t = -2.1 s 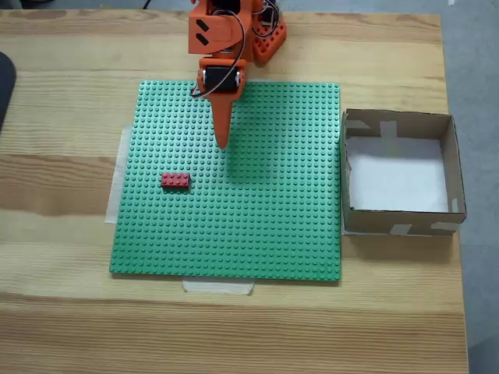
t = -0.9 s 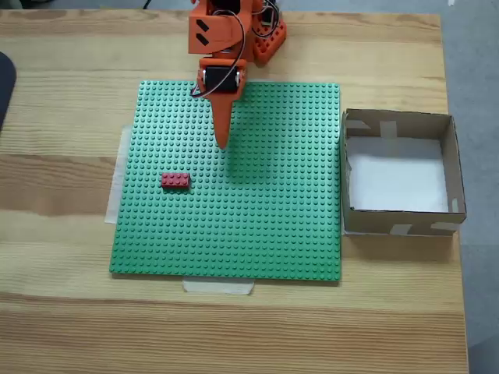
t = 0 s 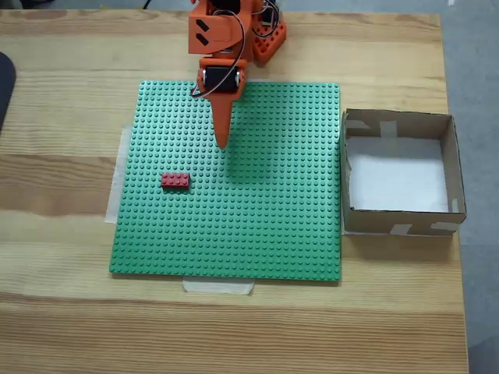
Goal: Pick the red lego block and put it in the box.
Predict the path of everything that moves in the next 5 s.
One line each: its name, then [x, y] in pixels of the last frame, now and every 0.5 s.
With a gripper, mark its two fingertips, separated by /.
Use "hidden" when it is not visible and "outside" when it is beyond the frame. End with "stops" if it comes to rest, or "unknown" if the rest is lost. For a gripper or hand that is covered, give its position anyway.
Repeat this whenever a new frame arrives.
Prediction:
orange robot gripper: [222, 148]/[222, 146] [222, 148]/[222, 146] [222, 148]/[222, 146] [222, 148]/[222, 146] [222, 148]/[222, 146] [222, 148]/[222, 146] [222, 148]/[222, 146] [223, 146]/[223, 144] [225, 142]/[225, 139] [208, 135]/[209, 132] [195, 136]/[196, 132]

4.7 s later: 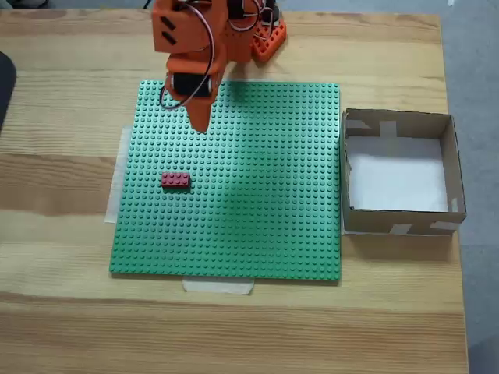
red lego block: [175, 181] [175, 181] [175, 181] [175, 181] [175, 181] [175, 181] [175, 181] [175, 181] [181, 179] [190, 175] [199, 172]
orange robot gripper: [201, 132]/[202, 129] [191, 138]/[192, 134] [182, 157]/[184, 144] [173, 179]/[177, 157] [170, 192]/[175, 167] [170, 199]/[175, 173] [174, 201]/[177, 175] [175, 195]/[178, 176] [180, 189]/[183, 174] [189, 185]/[191, 171] [198, 182]/[200, 168]

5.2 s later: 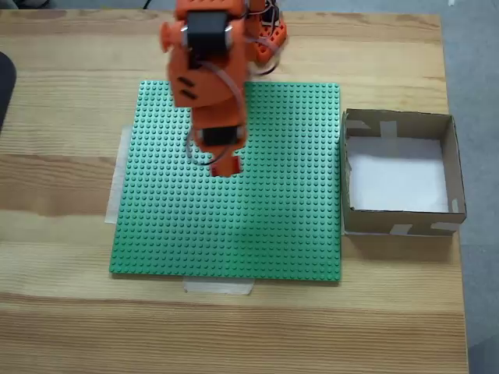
red lego block: [225, 166] [292, 149] [356, 122] [384, 126] [406, 141] [409, 143] [406, 146] [411, 171] [416, 196] stops
orange robot gripper: [226, 175]/[225, 161] [296, 157]/[290, 144] [362, 129]/[353, 118] [390, 132]/[380, 122] [414, 147]/[402, 137] [418, 149]/[405, 139] [415, 153]/[402, 143] [413, 152]/[399, 139] [412, 152]/[395, 135] [347, 133]/[340, 123] [276, 124]/[275, 120]

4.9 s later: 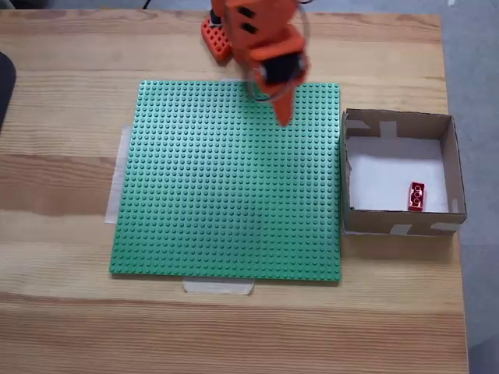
orange robot gripper: [284, 125]/[282, 120] [247, 123]/[247, 121] [228, 131]/[228, 129] [229, 134]/[229, 132] [231, 138]/[231, 135] stops

